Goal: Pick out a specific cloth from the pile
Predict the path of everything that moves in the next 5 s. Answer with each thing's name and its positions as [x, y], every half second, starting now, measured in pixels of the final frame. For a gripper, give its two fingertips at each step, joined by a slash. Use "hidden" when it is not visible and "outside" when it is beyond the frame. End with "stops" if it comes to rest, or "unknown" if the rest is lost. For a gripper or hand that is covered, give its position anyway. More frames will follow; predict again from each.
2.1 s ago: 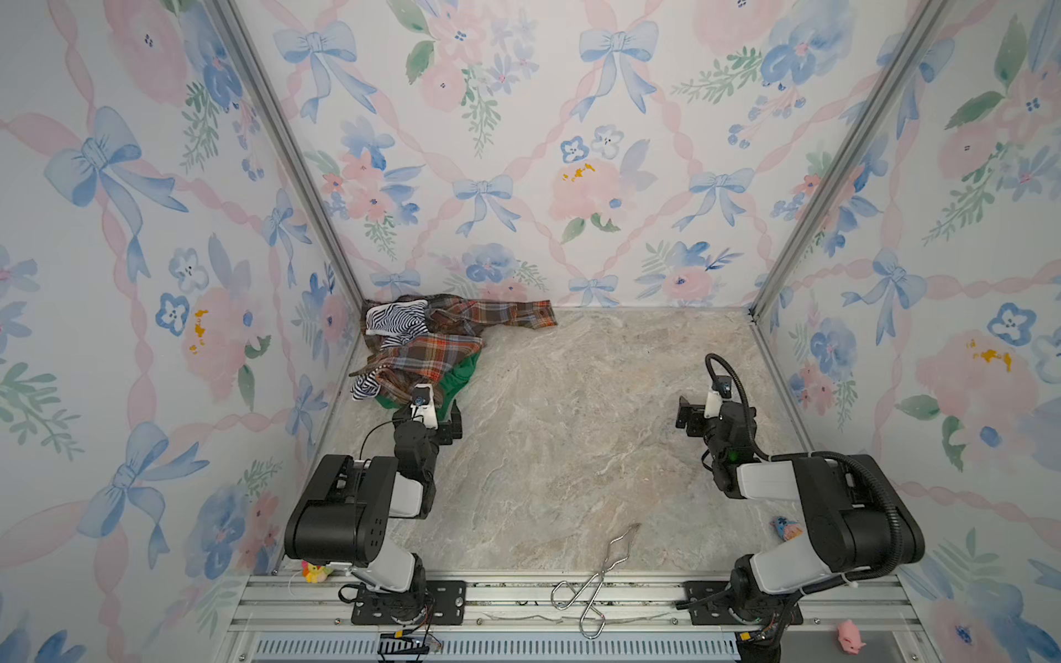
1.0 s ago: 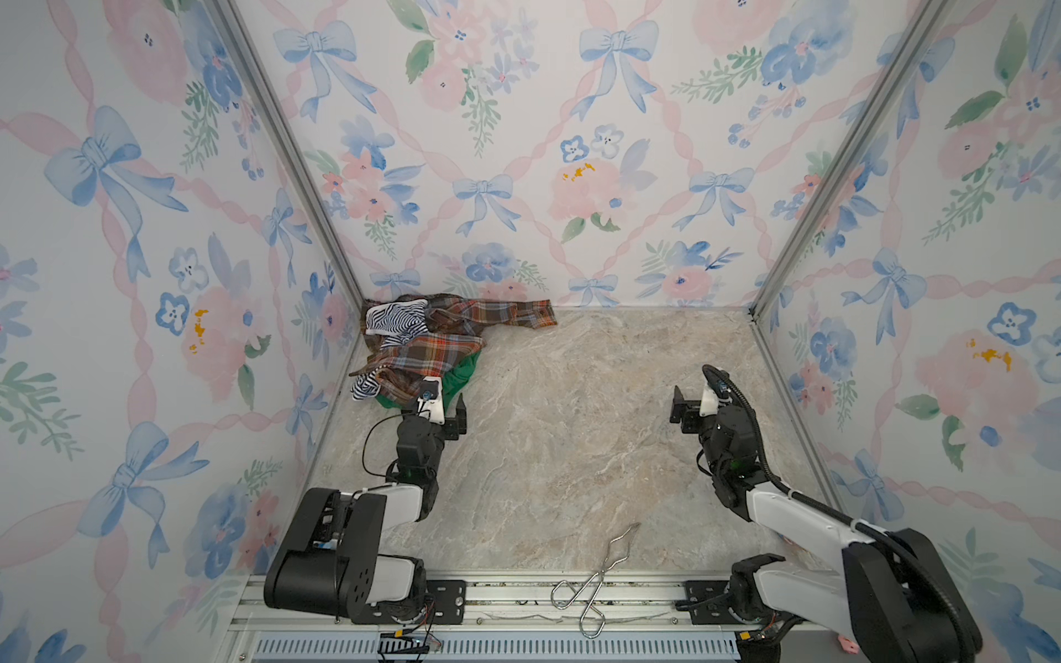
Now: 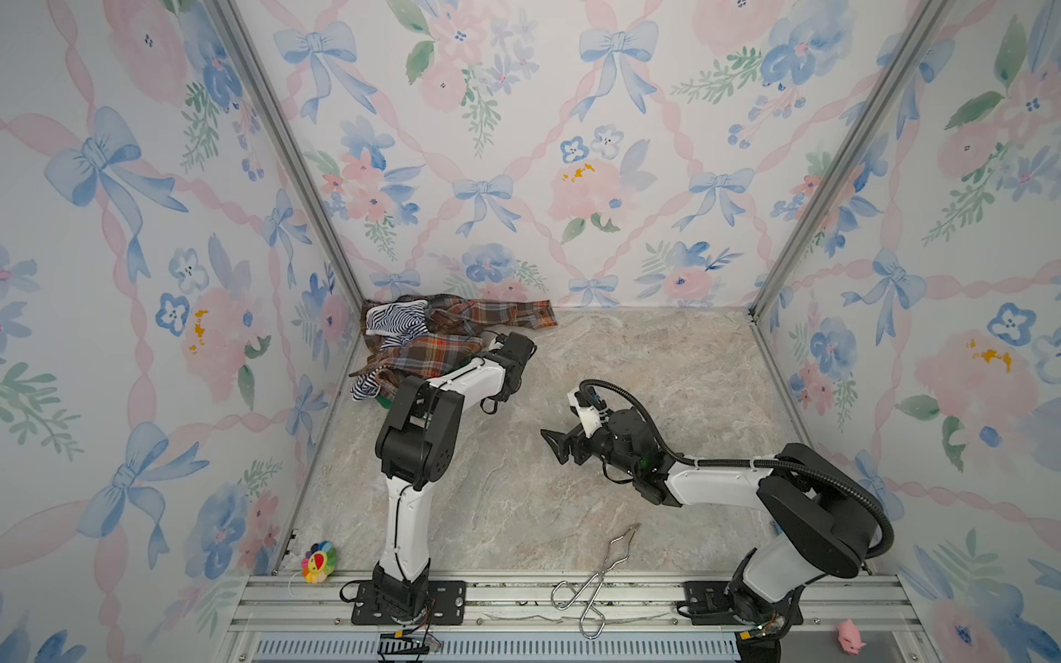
green cloth: [436, 381] [436, 381] [443, 378] [476, 355] [530, 322] [648, 356] [625, 393] stops
left gripper: [496, 341]/[524, 353] [496, 341]/[516, 350] [492, 339]/[499, 343] [472, 308]/[478, 311] [539, 246]/[545, 250] [602, 288]/[609, 295] [580, 360]/[594, 371] [565, 380]/[587, 403] stops
right gripper: [540, 431]/[574, 419] [539, 428]/[572, 418] [537, 428]/[570, 418] [539, 425]/[573, 416] [574, 411]/[609, 407] [658, 401]/[692, 402] [675, 406]/[705, 399] [677, 374]/[685, 357] [678, 367]/[685, 351] [677, 366]/[683, 355] [686, 350]/[691, 346]

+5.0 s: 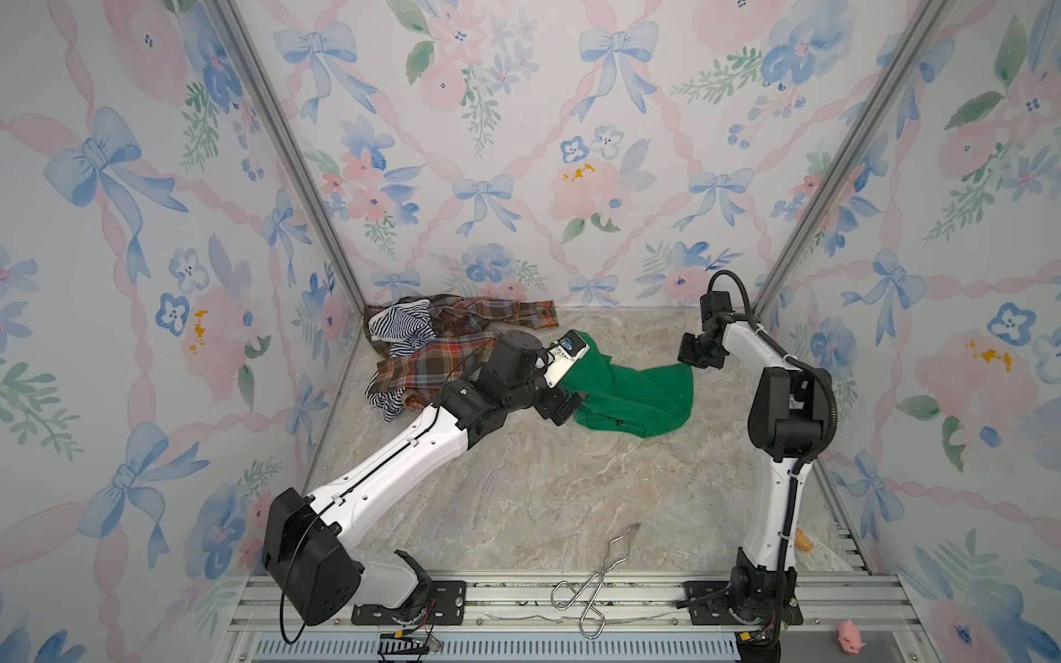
green cloth: [627, 393] [695, 313] [712, 321] [682, 349] [685, 364] [684, 369] [683, 372] [683, 373] [678, 370] [675, 370] [661, 325]
right gripper: [680, 360]/[685, 356] [774, 219]/[781, 211] [726, 221]/[731, 214] [734, 262]/[740, 254] [724, 312]/[730, 307] [697, 337]/[703, 335] [678, 346]/[685, 344] [664, 359]/[676, 352] [661, 359]/[676, 354] [669, 357]/[678, 355] [670, 314]/[676, 308]

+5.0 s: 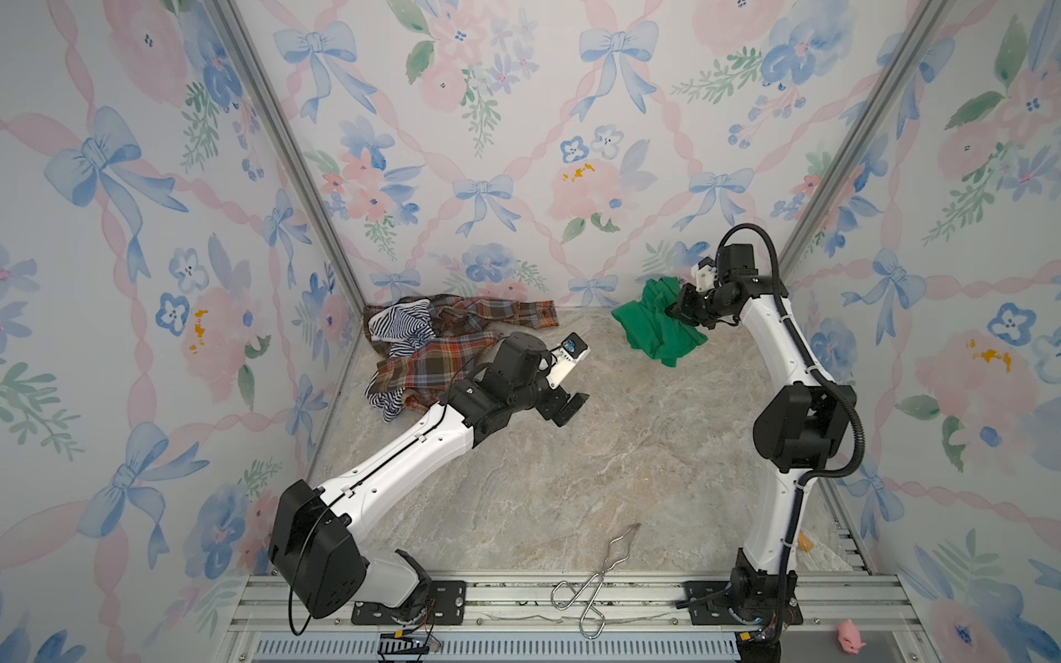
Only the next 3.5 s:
green cloth: [660, 322] [685, 365] [694, 367] stops
left gripper: [567, 375]/[589, 394] [567, 375]/[589, 394] [566, 374]/[588, 394] [560, 371]/[584, 390] [497, 346]/[533, 352] [403, 370]/[461, 368] [403, 420]/[457, 415] [398, 406]/[451, 401]
right gripper: [670, 312]/[676, 305] [696, 356]/[703, 346] [699, 354]/[711, 335] [697, 340]/[714, 322] [691, 343]/[723, 331] [687, 409]/[732, 411] [691, 409]/[741, 415] [681, 404]/[738, 408]

